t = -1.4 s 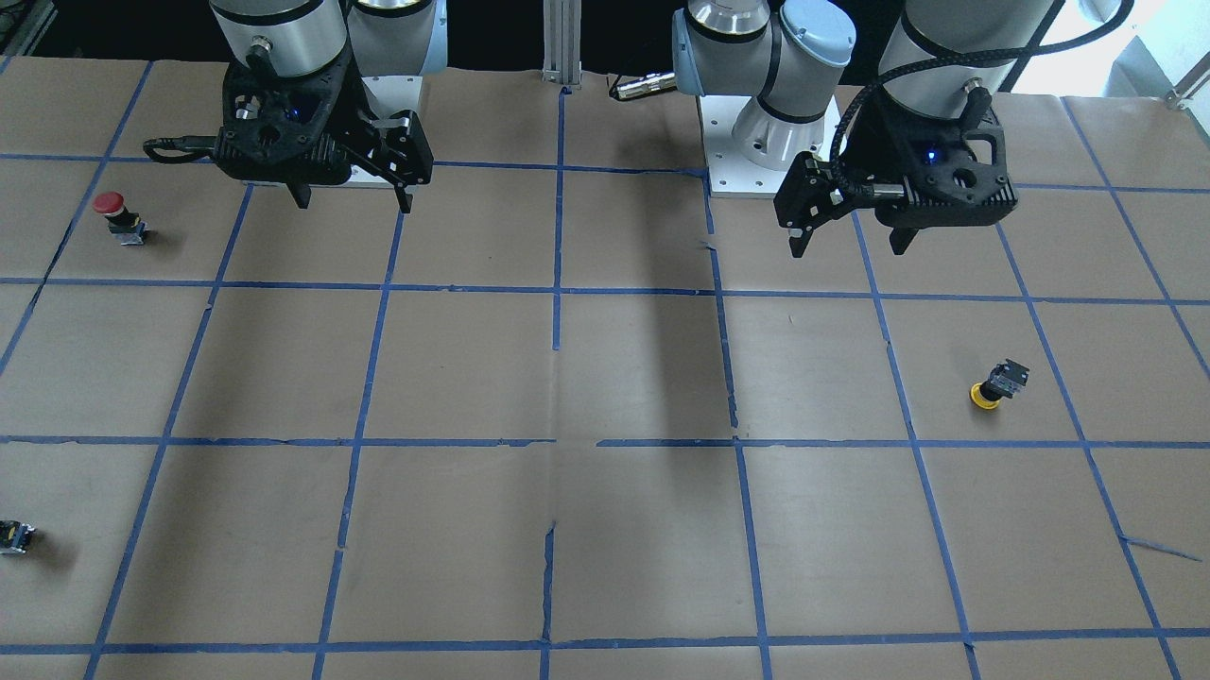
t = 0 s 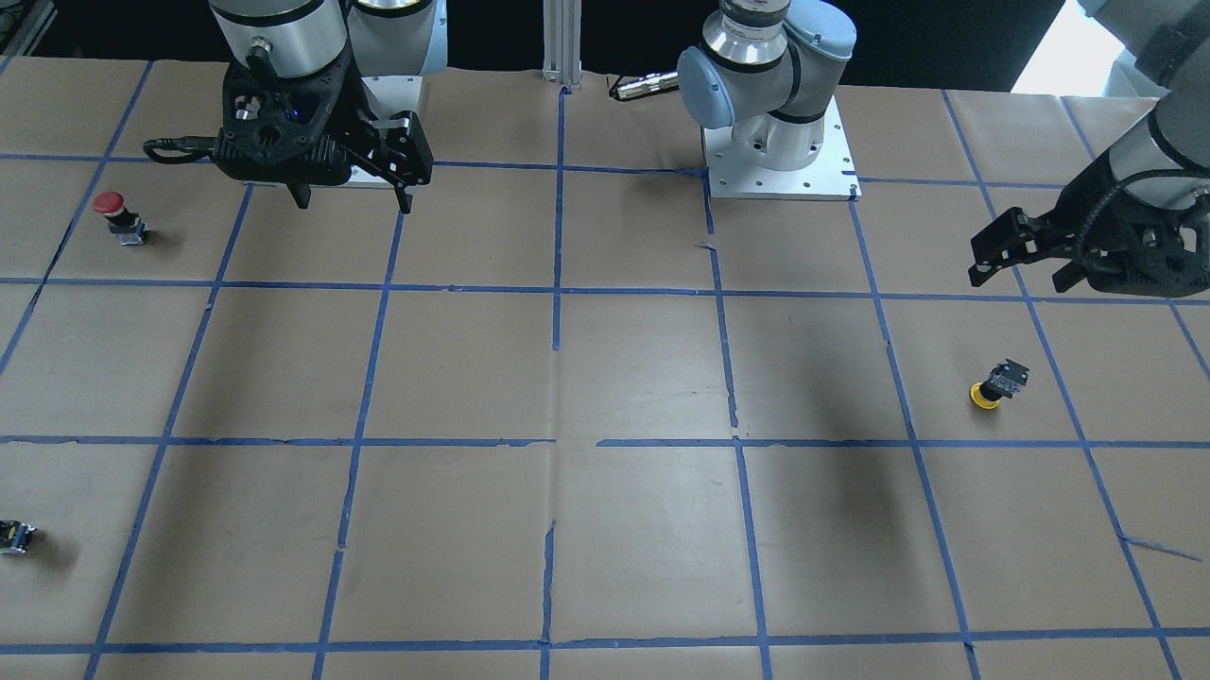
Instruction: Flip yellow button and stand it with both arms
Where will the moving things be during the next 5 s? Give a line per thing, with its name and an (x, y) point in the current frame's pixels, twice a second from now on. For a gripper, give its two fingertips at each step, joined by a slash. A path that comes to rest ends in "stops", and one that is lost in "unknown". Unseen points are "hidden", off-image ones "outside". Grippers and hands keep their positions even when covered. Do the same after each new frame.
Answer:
yellow push button: (1000, 383) (1000, 383) (1000, 383) (1000, 383) (1000, 383) (1002, 382) (962, 374) (808, 345) (685, 299) (614, 223) (556, 161)
robot's left gripper: (1051, 285)/(974, 280) (1094, 325)/(1019, 308) (1080, 365)/(1010, 339) (1050, 387)/(987, 359) (1029, 394)/(973, 368) (1017, 389)/(986, 375) (1009, 379)/(981, 367) (874, 362)/(847, 346) (676, 302)/(660, 274) (583, 201)/(579, 165) (570, 177)/(568, 140)

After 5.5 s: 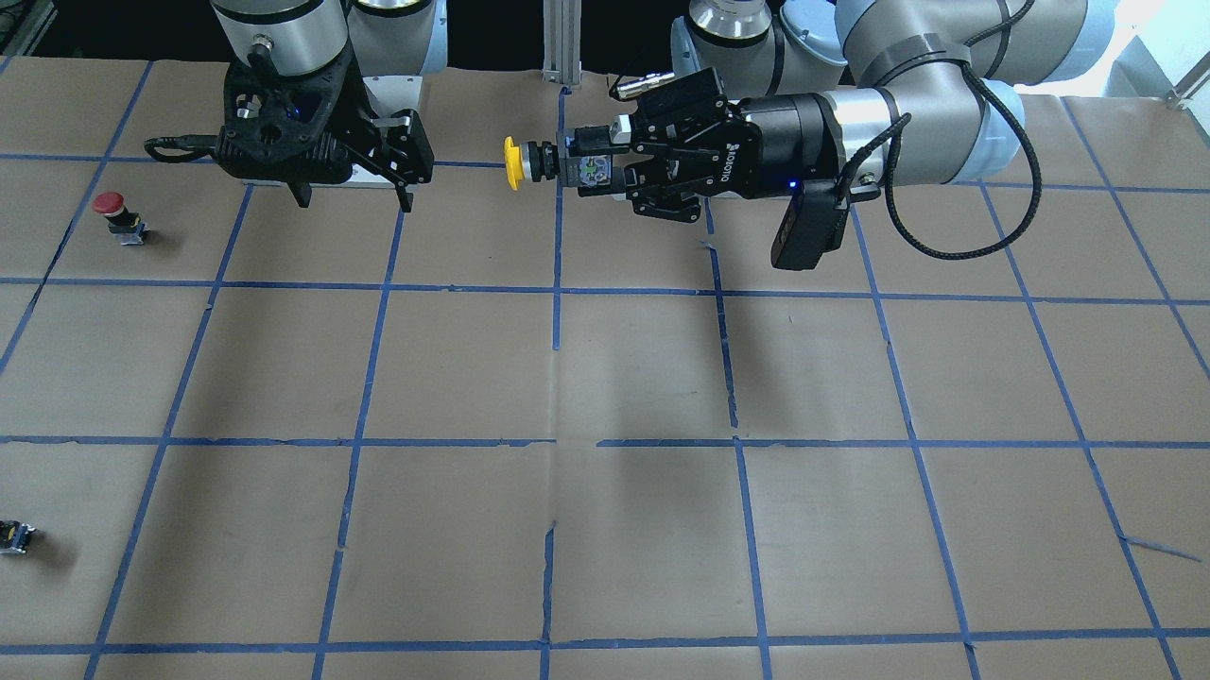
yellow push button: (558, 166) (558, 163) (558, 159) (557, 150) (556, 140) (553, 134) (549, 131) (540, 123) (529, 114) (518, 104) (517, 103)
robot's left gripper: (573, 181)/(572, 147) (576, 177)/(575, 144) (575, 175)/(575, 143) (573, 167)/(573, 135) (573, 156)/(574, 121) (570, 152)/(572, 117) (565, 150)/(566, 116) (562, 147)/(563, 112) (560, 146)/(561, 111) (535, 126)/(533, 89) (531, 121)/(529, 83)
robot's right gripper: (403, 200)/(311, 196) (404, 200)/(311, 196) (403, 200)/(310, 196) (385, 203)/(292, 198) (301, 197)/(234, 196) (289, 133)/(306, 163) (348, 80)/(381, 123) (408, 56)/(431, 104) (441, 45)/(457, 95) (437, 73)/(451, 125) (447, 78)/(456, 129)

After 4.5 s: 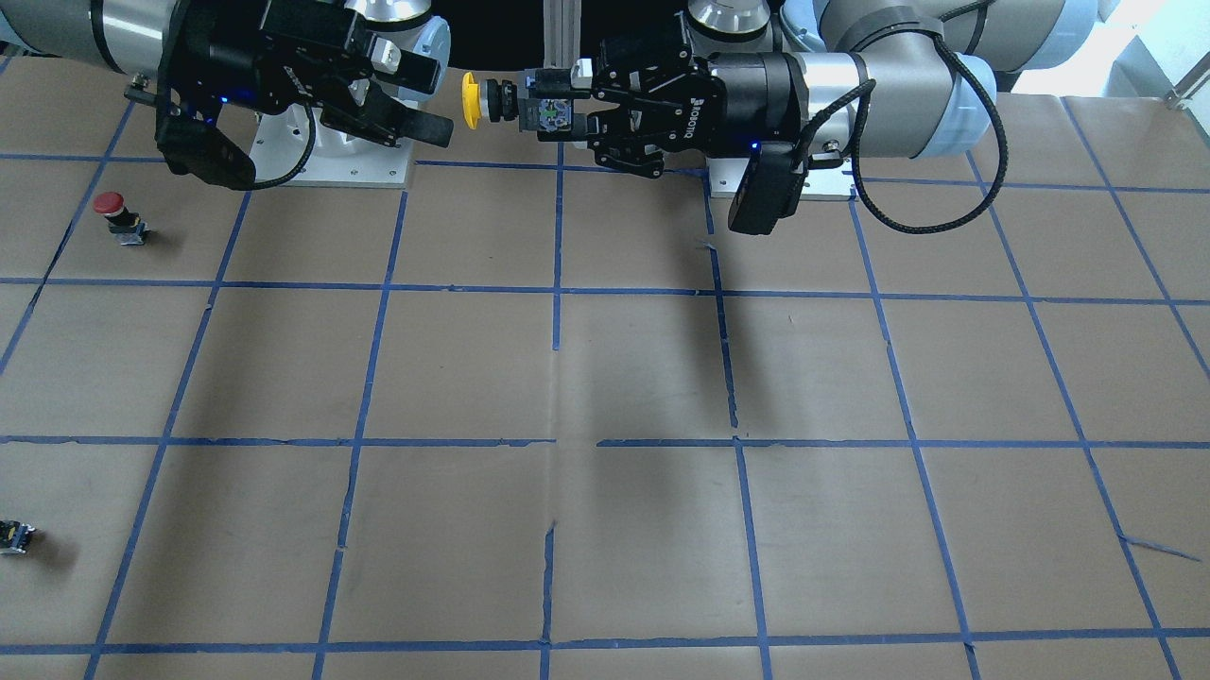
yellow push button: (518, 104) (517, 103) (515, 101) (514, 100) (513, 98) (510, 96) (478, 106) (370, 150) (262, 194) (152, 251) (59, 309)
robot's left gripper: (535, 126)/(533, 89) (531, 121)/(529, 83) (531, 120)/(529, 82) (531, 120)/(529, 81) (531, 121)/(529, 83) (538, 134)/(535, 71) (580, 182)/(576, 105) (658, 273)/(628, 229) (768, 333)/(703, 321) (843, 300)/(756, 303) (839, 293)/(750, 293)
robot's right gripper: (437, 73)/(451, 125) (447, 78)/(456, 129) (467, 71)/(470, 114) (476, 58)/(477, 98) (480, 63)/(480, 90) (480, 61)/(480, 88) (471, 74)/(469, 101) (422, 143)/(403, 156) (290, 181)/(256, 184) (130, 229)/(92, 232) (54, 304)/(16, 306)

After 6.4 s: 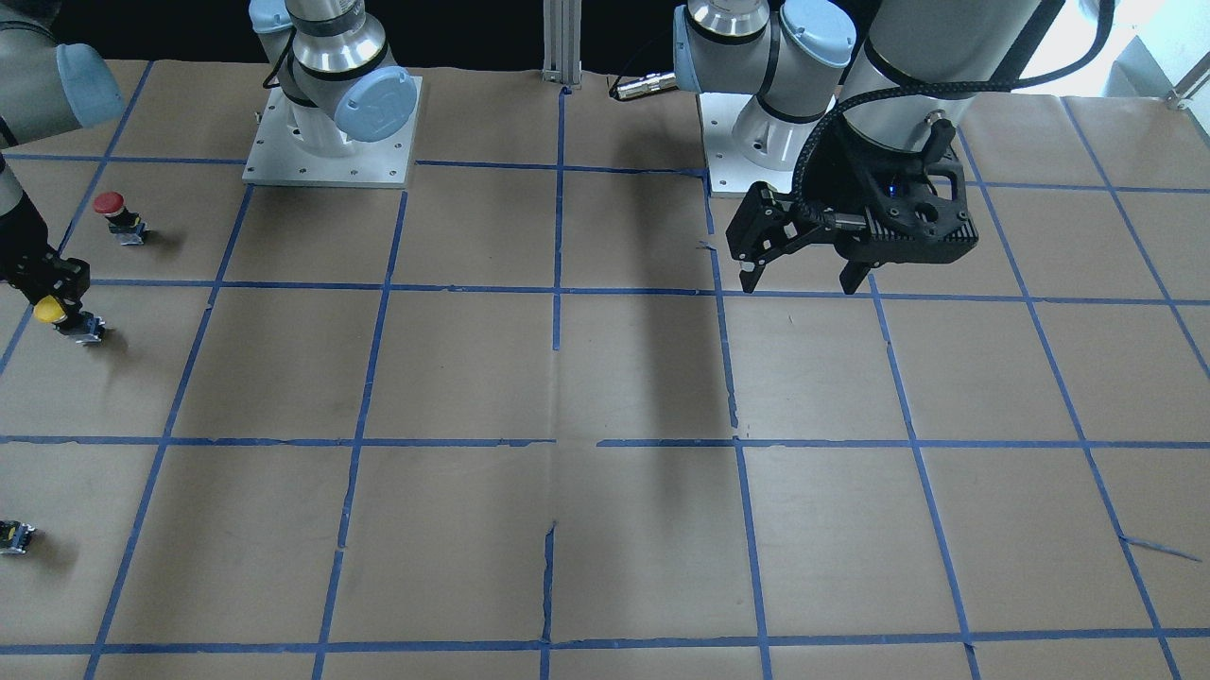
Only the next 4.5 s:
robot's left gripper: (840, 288)/(749, 287) (839, 286)/(749, 285) (843, 284)/(752, 284) (873, 278)/(784, 281) (875, 275)/(787, 278) (864, 271)/(776, 274) stops
robot's right gripper: (74, 310)/(44, 302) (75, 317)/(18, 303) (20, 256)/outside outside outside (83, 106)/outside (210, 142)/(112, 141) (304, 192)/(201, 192) (313, 212)/(208, 213) (314, 214)/(211, 215)

